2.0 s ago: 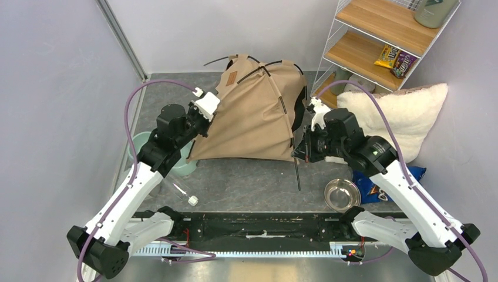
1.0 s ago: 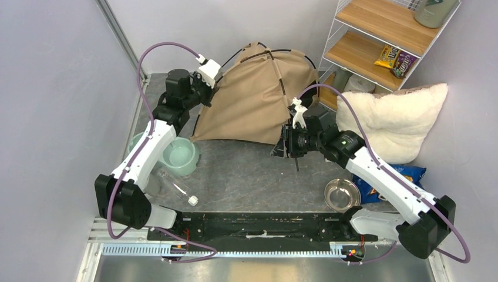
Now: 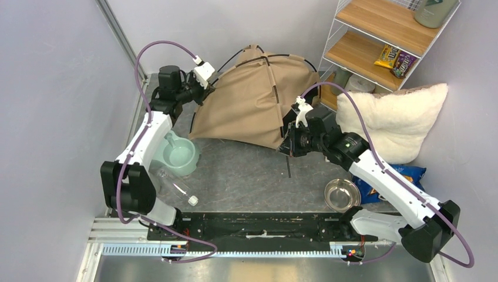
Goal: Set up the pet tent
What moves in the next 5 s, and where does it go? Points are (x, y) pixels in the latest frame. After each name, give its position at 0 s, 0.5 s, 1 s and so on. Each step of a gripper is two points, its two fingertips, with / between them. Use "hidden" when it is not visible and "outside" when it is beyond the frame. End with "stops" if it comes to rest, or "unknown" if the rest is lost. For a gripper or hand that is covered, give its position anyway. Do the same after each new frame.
tan fabric pet tent: (253, 97) (248, 88) (245, 83) (241, 83) stops
robot's left gripper: (213, 88)/(213, 88) (178, 74)/(198, 77) (175, 86)/(195, 87) (208, 115)/(223, 118) (232, 143)/(244, 149) (242, 142)/(253, 150) (242, 129)/(253, 134) (242, 125)/(245, 126) (240, 129)/(240, 129) (234, 135)/(234, 135) (234, 141)/(234, 141)
robot's right gripper: (278, 150)/(278, 150) (265, 142)/(265, 142) (259, 132)/(259, 132) (243, 120)/(243, 120) (231, 122)/(231, 122) (227, 116)/(227, 116) (224, 114)/(224, 114) (223, 113)/(223, 113) (224, 115)/(224, 115) (234, 116)/(234, 116) (236, 109)/(236, 109)

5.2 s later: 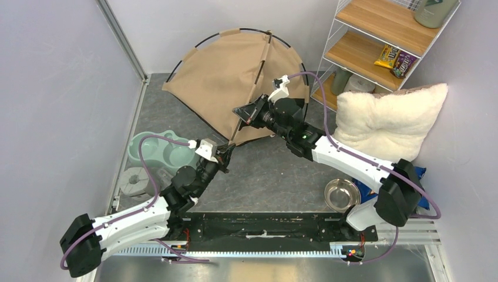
tan fabric pet tent: (239, 83) (240, 84) (239, 85) (237, 89) (236, 102) (239, 116) (240, 121) (243, 115) (244, 109) (245, 112) (247, 116)
mint green double pet bowl: (163, 153) (163, 153) (163, 153) (163, 152) (163, 153) (164, 163) (164, 167) stops
clear bottle with white cap: (176, 186) (176, 186) (176, 186) (176, 186) (176, 186) (176, 201) (176, 210) stops
robot's left gripper: (234, 143)/(234, 143) (234, 143)/(234, 143) (234, 144)/(234, 144) (232, 144)/(235, 145) (218, 132)/(228, 135) (196, 129)/(209, 131) (189, 131)/(202, 132) (191, 133)/(205, 136) (178, 133)/(192, 137) (173, 134)/(186, 139) (174, 134)/(187, 139)
robot's right gripper: (236, 110)/(236, 110) (236, 110)/(236, 110) (235, 114)/(235, 114) (235, 119)/(235, 119) (235, 146)/(235, 146) (247, 149)/(265, 145) (245, 118)/(262, 113) (253, 107)/(253, 107) (257, 90)/(257, 90) (266, 80)/(266, 80) (270, 91)/(280, 84)

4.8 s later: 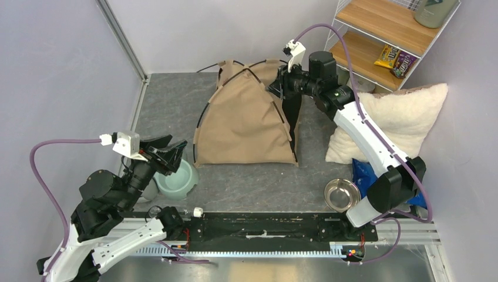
tan fabric pet tent: (247, 116) (247, 115) (248, 114) (248, 114) (248, 114) (254, 108) (263, 100) (248, 102) (249, 94) (233, 97) (230, 99)
robot's left gripper: (173, 134)/(186, 139) (174, 134)/(187, 139) (178, 137)/(192, 140) (174, 141)/(188, 144) (172, 144)/(185, 147) (172, 145)/(186, 148) (172, 147)/(184, 151) (170, 146)/(183, 150) (173, 144)/(186, 148) stops
robot's right gripper: (267, 88)/(271, 85) (267, 78)/(280, 74) (224, 93)/(236, 94) (212, 95)/(224, 96) (211, 94)/(221, 95) (216, 93)/(216, 93) (230, 87)/(230, 87) (224, 87)/(224, 87) (236, 77)/(236, 77) (226, 76)/(226, 76) (245, 95)/(250, 94)

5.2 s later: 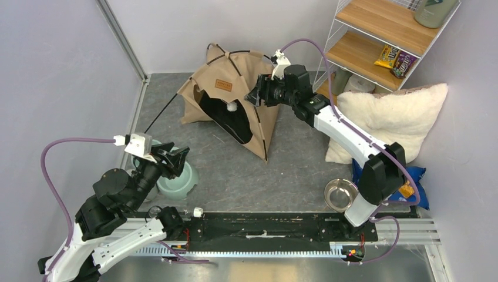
tan fabric pet tent: (233, 99) (233, 99) (236, 98) (245, 89) (247, 88) (239, 87) (244, 107) stops
robot's left gripper: (175, 142)/(189, 146) (175, 141)/(189, 145) (175, 140)/(189, 145) (179, 140)/(193, 144) (178, 138)/(192, 142) (175, 138)/(189, 143) (164, 138)/(178, 143) (168, 137)/(182, 143) stops
robot's right gripper: (245, 98)/(257, 96) (233, 89)/(247, 83) (248, 86)/(248, 86) (261, 76)/(261, 76) (267, 82)/(267, 82) (264, 72)/(264, 72) (267, 94)/(267, 93) (271, 89)/(284, 85) (235, 111)/(249, 106) (188, 173)/(203, 165) (188, 160)/(190, 160)

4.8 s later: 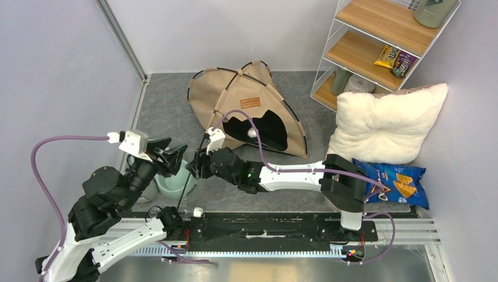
tan fabric pet tent: (244, 111) (238, 105) (231, 98) (229, 95) (229, 95) (228, 96) (229, 91) (229, 78) (229, 73) stops
robot's left gripper: (173, 137)/(187, 143) (170, 138)/(184, 143) (178, 139)/(192, 145) (203, 143)/(215, 147) (199, 141)/(212, 145) (196, 141)/(209, 144) (195, 145)/(207, 146) (198, 152)/(210, 152) (204, 142)/(218, 143) (207, 126)/(221, 126) (216, 112)/(228, 115)
robot's right gripper: (187, 165)/(196, 161) (195, 154)/(195, 154) (211, 154)/(211, 154) (216, 176)/(224, 169) (217, 198)/(225, 190) (215, 192)/(218, 189) (213, 180)/(213, 180) (217, 152)/(217, 152) (204, 142)/(204, 142) (203, 138)/(203, 138) (199, 137)/(199, 137)

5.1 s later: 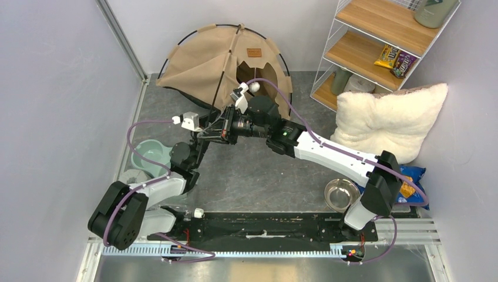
robot's left gripper: (218, 110)/(229, 113) (222, 106)/(229, 108) (226, 107)/(228, 108) (227, 108)/(227, 108) (230, 126)/(230, 126) (221, 135)/(221, 135) (218, 139)/(218, 139) stops
robot's right gripper: (200, 136)/(200, 136) (199, 136)/(199, 136) (199, 135)/(199, 135) (200, 136)/(200, 136) (217, 146)/(217, 146) (218, 125)/(218, 125) (221, 117)/(221, 117) (221, 114)/(221, 114) stops

